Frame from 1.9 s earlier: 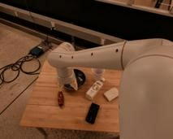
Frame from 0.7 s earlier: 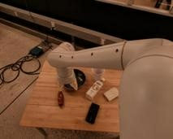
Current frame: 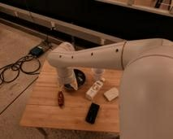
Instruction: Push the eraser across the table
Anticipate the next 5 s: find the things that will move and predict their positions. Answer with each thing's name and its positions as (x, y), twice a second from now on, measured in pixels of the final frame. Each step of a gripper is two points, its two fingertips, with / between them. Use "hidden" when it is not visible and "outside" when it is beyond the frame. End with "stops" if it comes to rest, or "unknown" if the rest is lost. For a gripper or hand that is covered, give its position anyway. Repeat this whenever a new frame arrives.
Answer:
robot's right gripper: (61, 91)/(78, 89) (61, 91)/(78, 90) (71, 93)/(87, 92) (80, 96)/(96, 96) (85, 101)/(102, 103) (86, 111)/(103, 113) (87, 114)/(103, 118) (88, 112)/(103, 115) (87, 111)/(102, 114) (85, 109)/(99, 112) (81, 109)/(95, 112)

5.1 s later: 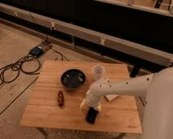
black rectangular eraser: (93, 113) (75, 113) (74, 112) (73, 112) (69, 113) (64, 114) (59, 115) (54, 115) (49, 115) (43, 116) (25, 116)
robot's right gripper: (80, 109)/(94, 112) (78, 107)/(92, 110) (74, 106)/(88, 109) (70, 107)/(84, 110) (66, 108)/(80, 111) (61, 110)/(76, 113) (55, 113)/(71, 116) (50, 115)/(65, 117) (43, 116)/(58, 118) (36, 117)/(52, 118) (34, 114)/(50, 114)

